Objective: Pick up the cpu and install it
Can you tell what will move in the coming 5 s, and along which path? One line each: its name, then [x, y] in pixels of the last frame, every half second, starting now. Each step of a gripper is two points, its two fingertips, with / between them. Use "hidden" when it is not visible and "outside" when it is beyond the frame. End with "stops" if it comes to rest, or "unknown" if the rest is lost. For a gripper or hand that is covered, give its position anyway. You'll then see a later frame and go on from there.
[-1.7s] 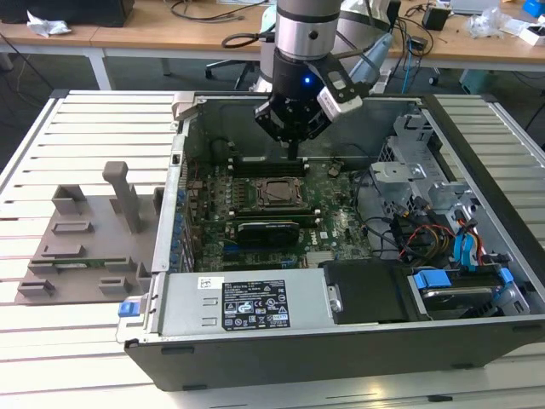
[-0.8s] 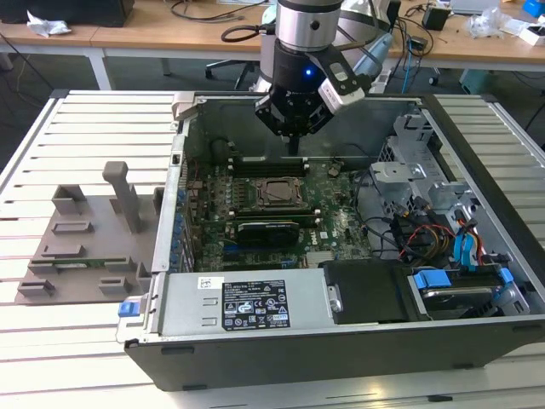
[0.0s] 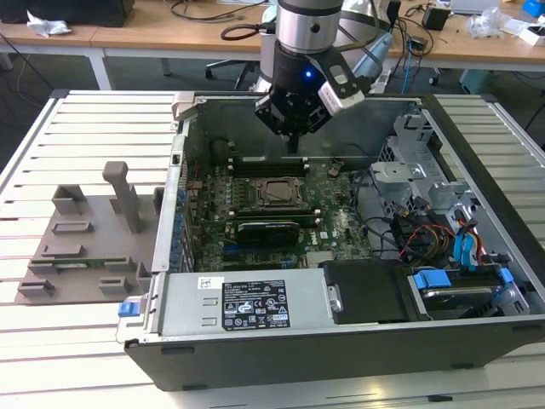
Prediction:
gripper: [291, 150]/[291, 150] [291, 143]/[290, 143] [291, 144]/[290, 144] [291, 149]/[291, 149] [292, 157]/[292, 157] [293, 173]/[293, 173] [293, 183]/[293, 183] [293, 192]/[293, 192] [293, 201]/[292, 201] [291, 206]/[291, 206] [288, 203]/[287, 203]

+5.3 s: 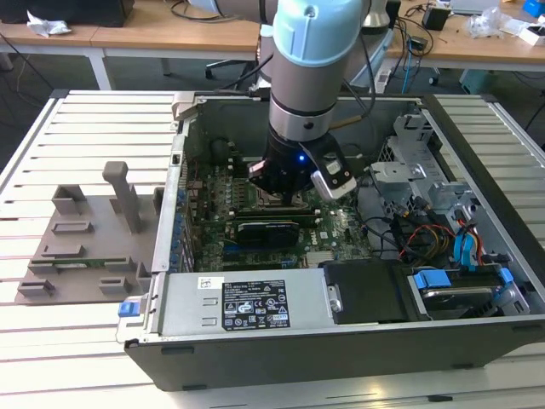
gripper: [286, 202]/[285, 202] [279, 204]/[279, 204] [274, 208]/[273, 208] [265, 209]/[265, 209] [254, 209]/[254, 209] [252, 207]/[252, 207] [252, 206]/[252, 206] [252, 205]/[252, 205] [255, 201]/[255, 201] [272, 201]/[271, 201] [277, 195]/[276, 195]

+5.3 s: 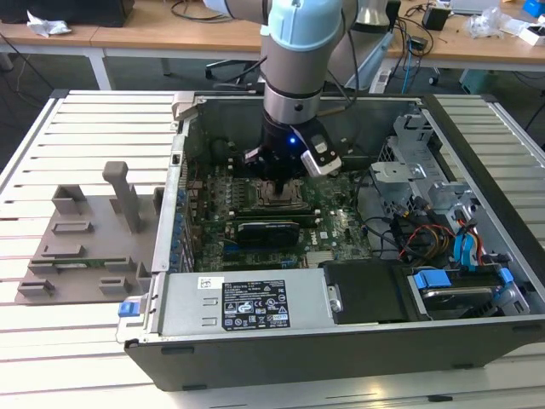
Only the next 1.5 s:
gripper: [278, 191]/[277, 192] [278, 189]/[278, 189] [279, 181]/[278, 181] [279, 176]/[279, 176]

